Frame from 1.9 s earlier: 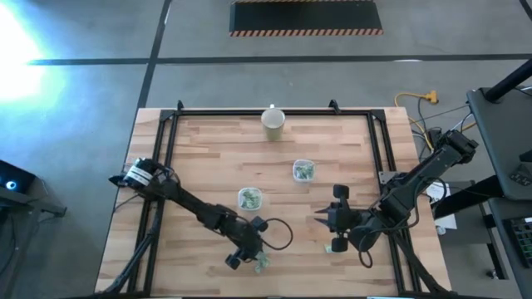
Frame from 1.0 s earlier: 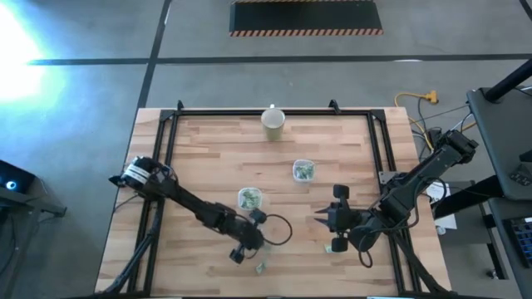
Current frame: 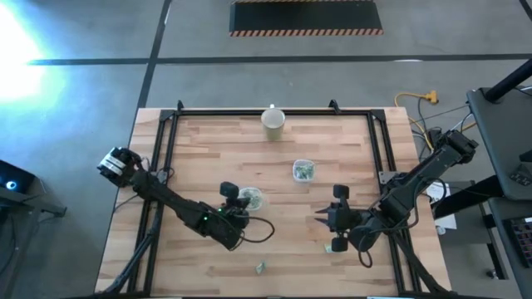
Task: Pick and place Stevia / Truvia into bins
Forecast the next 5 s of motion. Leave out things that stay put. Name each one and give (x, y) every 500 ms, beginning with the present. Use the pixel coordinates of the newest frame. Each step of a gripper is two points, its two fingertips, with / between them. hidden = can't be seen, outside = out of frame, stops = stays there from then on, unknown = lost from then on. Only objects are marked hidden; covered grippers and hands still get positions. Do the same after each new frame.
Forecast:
green sweetener packet: (330, 248) (330, 248) hidden hidden hidden hidden hidden hidden (318, 217) (308, 176) (301, 171)
robot's right gripper: (316, 217)/(316, 213) (315, 217)/(316, 213) (322, 250)/(322, 245) (331, 251)/(332, 247) (332, 253)/(333, 249) (332, 252)/(333, 248) (332, 250)/(333, 248) (327, 243)/(327, 243) (314, 218)/(314, 218) (308, 175)/(308, 175) (309, 167)/(309, 167)

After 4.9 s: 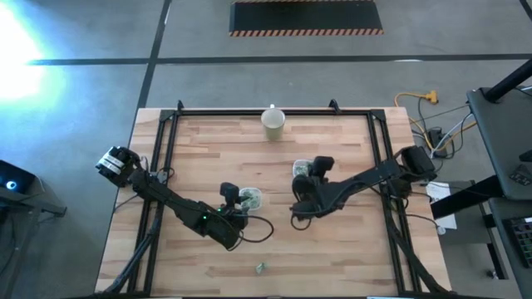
robot's left gripper: (248, 197)/(249, 205) (239, 191)/(239, 200) (234, 193)/(235, 203) (234, 194)/(235, 203) (233, 196)/(234, 205) (249, 231)/(246, 241) (260, 256)/(254, 266) (264, 267)/(257, 275) (263, 267)/(256, 275) (265, 265)/(258, 273) (265, 265)/(260, 271)
robot's right gripper: (310, 166)/(310, 166) (305, 167)/(305, 167) (305, 167)/(305, 167) (305, 170)/(305, 167) (303, 177)/(304, 172) (308, 203)/(308, 198) (313, 216)/(314, 211) stops

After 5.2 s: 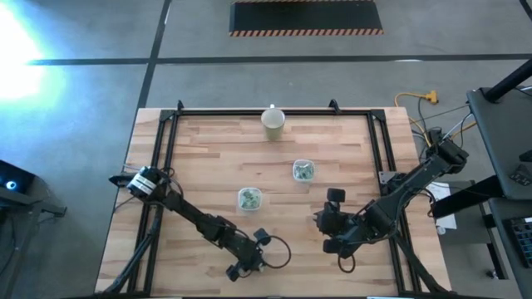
green sweetener packet: (261, 267) hidden (256, 219) (250, 199) stops
robot's left gripper: (265, 265)/(262, 269) (263, 258)/(263, 258) (258, 220)/(258, 220) (251, 202)/(251, 203) (248, 197)/(248, 198) (248, 194)/(248, 201) (241, 190)/(243, 198) (229, 171)/(234, 180) (217, 163)/(221, 173) (202, 160)/(205, 170) (195, 158)/(198, 167)
robot's right gripper: (314, 217)/(315, 214) (314, 217)/(315, 214) (314, 217)/(315, 214) (314, 217)/(315, 214) (314, 217)/(315, 214) (314, 217)/(315, 214) (311, 215)/(312, 211) (305, 198)/(306, 195) (314, 185)/(314, 182) (328, 175)/(328, 172) (332, 168)/(333, 165)

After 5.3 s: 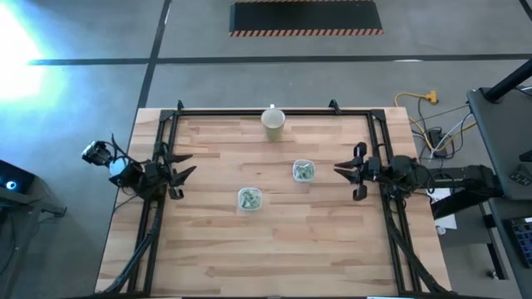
robot's left gripper: (195, 158)/(198, 167) (198, 162)/(201, 171) (200, 177)/(201, 187) (205, 167)/(206, 176) (205, 163)/(207, 172) (203, 162)/(205, 172) (205, 174)/(205, 183) (207, 173)/(207, 183) (209, 175)/(209, 184) (213, 178)/(213, 187) (214, 180)/(214, 189)

